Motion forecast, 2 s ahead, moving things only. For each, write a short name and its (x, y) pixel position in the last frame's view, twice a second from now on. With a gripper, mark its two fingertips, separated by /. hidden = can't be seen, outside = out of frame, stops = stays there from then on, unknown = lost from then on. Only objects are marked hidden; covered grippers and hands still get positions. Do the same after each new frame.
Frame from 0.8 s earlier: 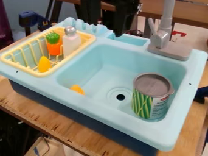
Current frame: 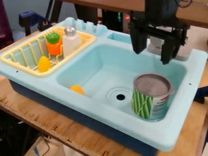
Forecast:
green bean can: (152, 96) (152, 96) (152, 96) (152, 97) (146, 100)
black robot gripper: (137, 54)/(165, 64) (144, 56)/(170, 65) (144, 60)/(170, 70) (141, 71)/(167, 81) (140, 80)/(166, 91)

